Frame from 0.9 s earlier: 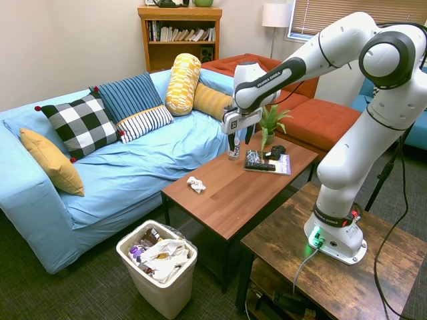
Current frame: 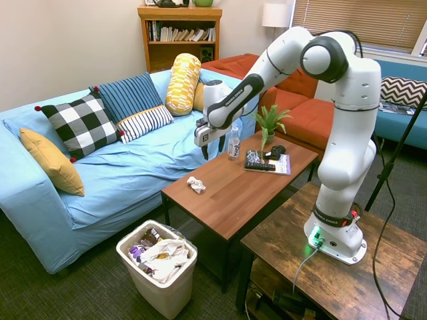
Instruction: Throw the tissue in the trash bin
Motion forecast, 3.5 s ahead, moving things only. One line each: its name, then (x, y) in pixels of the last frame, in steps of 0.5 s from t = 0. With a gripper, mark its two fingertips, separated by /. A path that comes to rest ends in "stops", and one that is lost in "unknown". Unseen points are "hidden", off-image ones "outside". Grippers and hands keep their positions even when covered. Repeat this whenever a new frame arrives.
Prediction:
crumpled white tissue: (196, 185) (196, 185) (196, 185) (196, 185) (196, 185) (195, 184) (175, 180) (166, 206)
robot gripper: (207, 159)/(220, 151) (193, 174)/(206, 165) (191, 183)/(204, 174) (191, 187)/(202, 179) (193, 187)/(199, 182) (193, 184)/(196, 181) (175, 180)/(177, 178) (166, 206)/(169, 204)

